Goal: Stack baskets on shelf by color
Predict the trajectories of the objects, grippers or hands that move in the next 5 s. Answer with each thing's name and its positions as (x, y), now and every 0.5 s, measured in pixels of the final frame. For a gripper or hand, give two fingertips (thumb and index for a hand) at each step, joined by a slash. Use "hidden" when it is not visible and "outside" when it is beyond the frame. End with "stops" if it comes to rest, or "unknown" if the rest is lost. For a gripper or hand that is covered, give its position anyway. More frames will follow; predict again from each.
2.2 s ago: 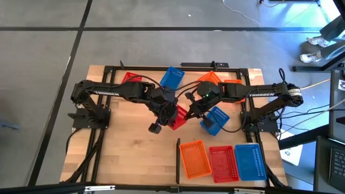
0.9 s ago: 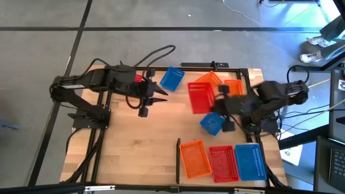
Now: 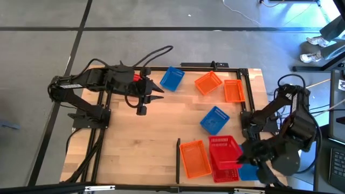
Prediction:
red perforated basket: (224, 164) (224, 162) (224, 159) (224, 155) stops
robot's left gripper: (165, 92)/(164, 97) (165, 89)/(164, 93) (165, 89)/(164, 93) (165, 89)/(164, 93) (165, 92)/(164, 97) (164, 99)/(163, 103) (164, 99)/(163, 104) (164, 99)/(163, 104) (142, 86)/(144, 89) (150, 80)/(153, 81) (162, 82)/(162, 85)
robot's right gripper: (237, 163)/(237, 163) (235, 166)/(235, 166) (234, 166)/(234, 164) (234, 166)/(234, 163) (218, 127)/(218, 126) (222, 127)/(222, 127) (222, 135)/(222, 135) (221, 125)/(221, 125) (220, 104)/(220, 104) (233, 91)/(233, 91) (236, 89)/(236, 89)

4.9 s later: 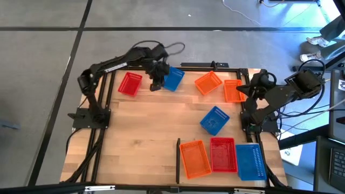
blue plastic basket: (172, 79) (172, 79) (172, 79) (172, 79) (172, 79) (172, 78) (169, 77) (171, 63) (177, 49) (182, 44) (186, 45)
human hand: outside outside (122, 179)/(135, 177) (125, 177)/(138, 175) (126, 176)/(140, 174) (126, 176)/(140, 174) (121, 179)/(138, 178) (136, 188)/(143, 187) outside outside outside
robot's left gripper: (164, 83)/(164, 86) (161, 80)/(160, 83) (163, 79)/(162, 82) (164, 83)/(163, 85) (164, 83)/(163, 85) (163, 84)/(162, 86) (161, 85)/(161, 85) (161, 73)/(161, 73) (171, 60)/(171, 60) (177, 55)/(177, 55) (179, 56)/(179, 56)
robot's right gripper: (237, 89)/(237, 89) (236, 85)/(236, 85) (235, 85)/(235, 85) (235, 85)/(235, 85) (234, 89)/(234, 89) (234, 90)/(234, 90) (234, 90)/(234, 90) (232, 87)/(233, 86) (225, 70)/(229, 68) (214, 62)/(218, 60) (201, 58)/(206, 55)

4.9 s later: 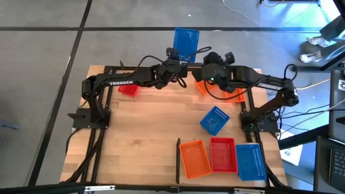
blue plastic basket: (185, 45) (187, 46) (189, 47) (188, 46) (187, 46) (188, 46) (190, 48) (191, 50) (191, 52) (192, 52) (194, 52)
robot's left gripper: (179, 56)/(179, 56) (179, 56)/(179, 56) (179, 56)/(179, 56) (179, 56)/(179, 56) (179, 56)/(179, 56) (179, 57)/(179, 57) (180, 57)/(180, 57) (182, 60)/(182, 60) (185, 62)/(185, 63) (185, 63)/(184, 64) (188, 68)/(187, 69)
robot's right gripper: (204, 58)/(209, 56) (194, 62)/(198, 58) (201, 70)/(202, 65) (208, 57)/(212, 54) (203, 56)/(207, 55) (194, 56)/(197, 56) (197, 53)/(201, 53) (196, 53)/(200, 52) (197, 53)/(197, 53) (198, 53)/(198, 53) (202, 50)/(202, 50)

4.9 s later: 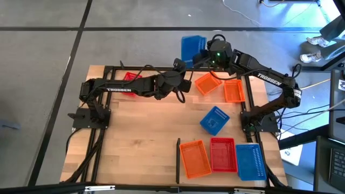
blue plastic basket: (194, 52) (197, 53) (209, 61) (227, 80) (240, 102) (252, 117) (255, 120) (251, 120) (245, 119) (253, 127) (262, 135)
robot's left gripper: (187, 66)/(187, 67) (185, 68)/(184, 70) (167, 60)/(168, 61) (167, 78)/(168, 80) (160, 78)/(161, 80) stops
robot's right gripper: (200, 50)/(200, 50) (204, 50)/(204, 50) (217, 59)/(217, 59) (234, 80)/(234, 80) (245, 104)/(245, 104) (254, 117)/(254, 117) (257, 119)/(257, 119) (252, 110)/(252, 110) (246, 118)/(246, 118) (257, 127)/(257, 127) (260, 132)/(260, 132)

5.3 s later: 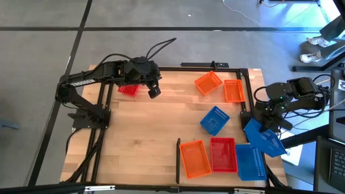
blue plastic basket: (265, 138) (257, 133) (250, 135) (234, 141) (239, 135) (245, 144) (251, 152) (255, 158) (256, 158) (261, 164) (257, 166)
robot's right gripper: (260, 133)/(260, 133) (259, 133)/(259, 133) (254, 132)/(254, 132) (235, 146)/(235, 146) (245, 131)/(245, 131) (250, 146)/(250, 146) (257, 154)/(257, 154) (264, 154)/(264, 154) (265, 155)/(265, 155) (269, 160)/(269, 160) (266, 164)/(266, 164)

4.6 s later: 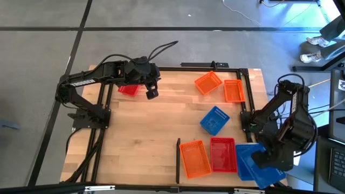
blue plastic basket: (262, 166) (256, 166) (255, 166) (252, 163) stops
robot's right gripper: (272, 162)/(272, 162) (265, 164)/(265, 164) (265, 163)/(266, 163) (262, 163)/(266, 161) (246, 174)/(249, 172) (251, 192)/(251, 192) (255, 185)/(255, 185) (256, 181)/(256, 181) (257, 175)/(257, 175) (256, 184)/(256, 184) (254, 182)/(254, 182)

